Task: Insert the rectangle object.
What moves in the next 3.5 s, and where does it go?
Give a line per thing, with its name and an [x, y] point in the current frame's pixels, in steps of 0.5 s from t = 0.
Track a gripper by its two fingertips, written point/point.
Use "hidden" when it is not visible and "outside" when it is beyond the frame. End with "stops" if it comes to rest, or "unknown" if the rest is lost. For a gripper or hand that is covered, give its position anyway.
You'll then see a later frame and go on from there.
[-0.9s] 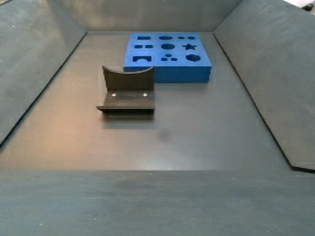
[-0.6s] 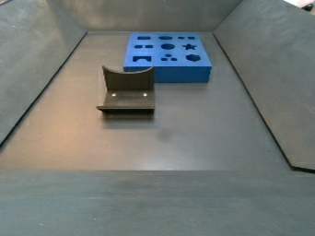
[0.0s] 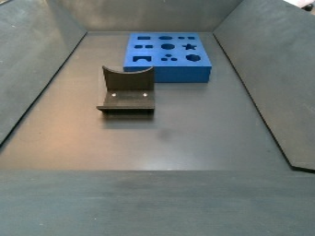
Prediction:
light blue rectangular peg: hidden hidden hidden hidden [156, 7] [152, 12] [148, 17] [144, 22]
robot gripper: outside outside outside outside [159, 1]/[153, 0] [154, 8]/[150, 6] [148, 14]/[147, 12] [142, 21]/[145, 18]

